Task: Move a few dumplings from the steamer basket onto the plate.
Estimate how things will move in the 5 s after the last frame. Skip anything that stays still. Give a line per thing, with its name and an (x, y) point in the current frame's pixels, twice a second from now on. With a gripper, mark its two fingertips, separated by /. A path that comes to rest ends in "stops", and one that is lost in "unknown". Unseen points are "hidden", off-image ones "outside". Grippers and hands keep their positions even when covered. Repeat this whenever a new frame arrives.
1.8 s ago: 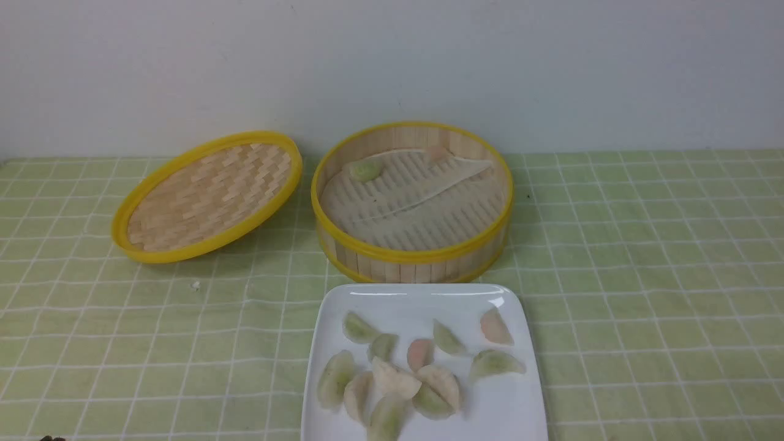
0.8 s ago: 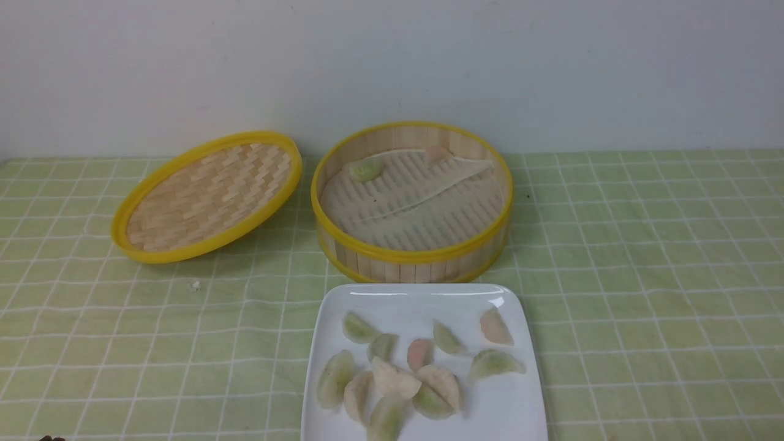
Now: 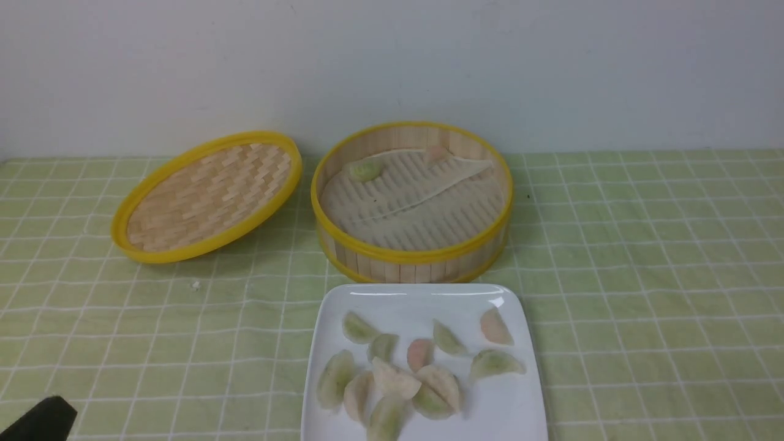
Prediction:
green dumpling: (366, 170) (366, 170) (366, 170) (366, 170) (366, 170) hidden hidden (337, 123) hidden hidden hidden
robot's left gripper: (70, 415)/(70, 415) outside (185, 172)/(185, 172) (328, 142)/(328, 142) (353, 157)/(371, 172) (357, 157)/(377, 179) (360, 145)/(369, 154) (344, 96)/(357, 102) (363, 371)/(376, 382) (438, 440)/outside (401, 366)/(425, 391)
robot's right gripper: outside outside outside outside outside (777, 182)/(777, 182) (777, 182)/(777, 182) (774, 198)/(774, 198) (774, 204)/(774, 204) (774, 207)/(774, 207) (686, 140)/(686, 140)

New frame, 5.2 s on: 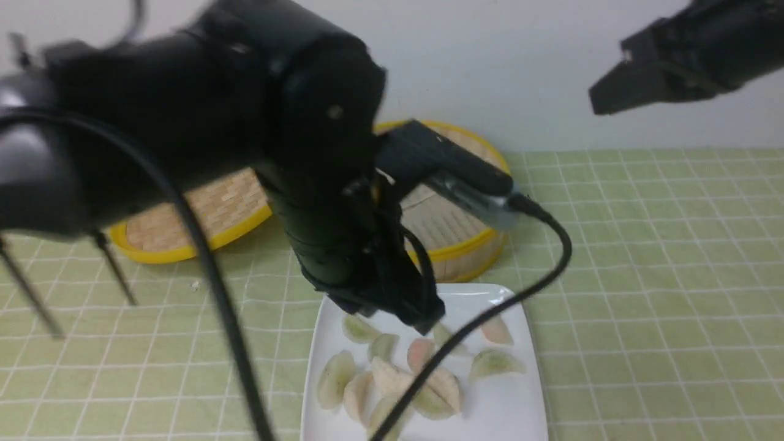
robot's left gripper: (370, 307)/(373, 310) (207, 189)/(207, 189) outside outside outside outside outside outside outside stops
robot's right gripper: (597, 98)/(598, 98) (447, 124)/(455, 123) (421, 164)/(449, 154) (420, 159)/(439, 134) (421, 163)/(436, 143) (439, 160)/(439, 160) (428, 126)/(434, 119) (418, 163)/(433, 137) (451, 158)/(452, 158) (423, 126)/(423, 126) (415, 156)/(418, 151)

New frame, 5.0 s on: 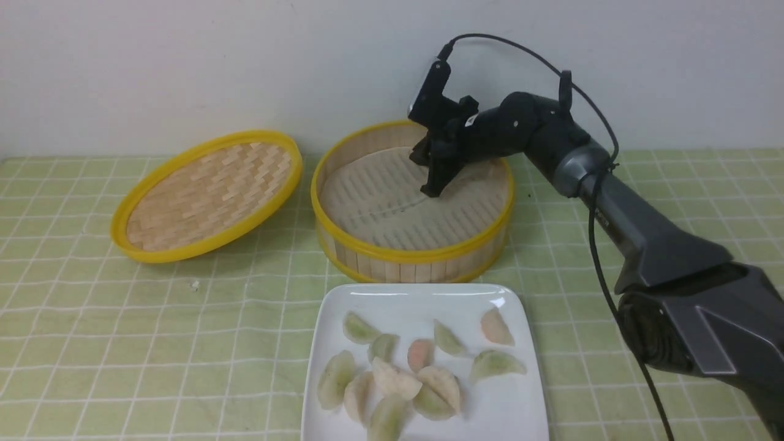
pink dumpling: hidden hidden hidden (469, 145) (469, 145) hidden hidden hidden (445, 156) (445, 156) hidden
robot's right gripper: (415, 156)/(418, 151) (410, 164)/(428, 137) (420, 162)/(433, 145) (439, 133)/(439, 132) (432, 129)/(436, 122) (434, 157)/(451, 130) (443, 161)/(447, 154) (432, 155)/(436, 149) (458, 72)/(459, 72) (448, 138)/(456, 129) (435, 166)/(455, 144)

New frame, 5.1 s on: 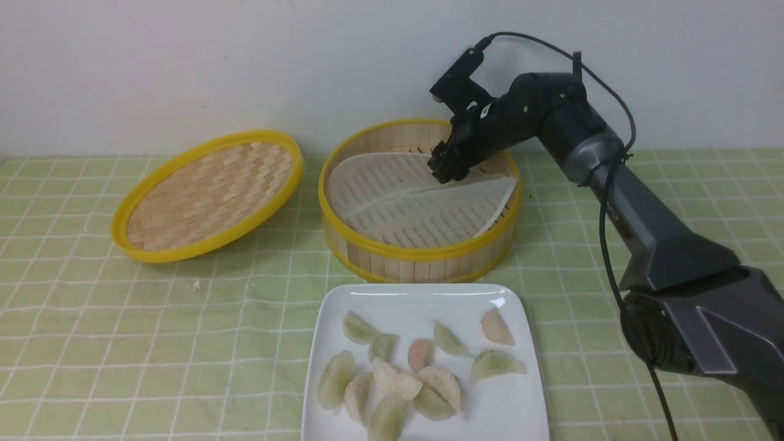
pink dumpling: hidden hidden hidden (492, 47) hidden hidden hidden (486, 435) stops
robot's right gripper: (435, 165)/(454, 143) (446, 159)/(453, 152) (456, 118)/(464, 111) (472, 0)/outside (522, 252)/(534, 245) (487, 419)/(503, 407) (479, 359)/(513, 339) outside outside outside outside

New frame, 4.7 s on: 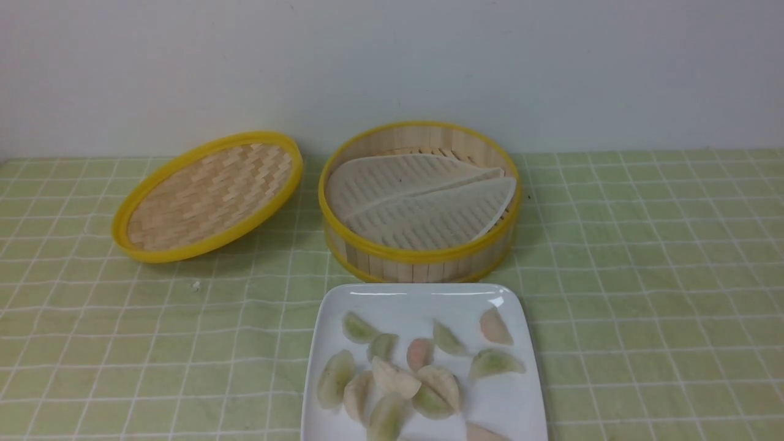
robot's left gripper: outside outside (39, 400)/(39, 400) outside stops

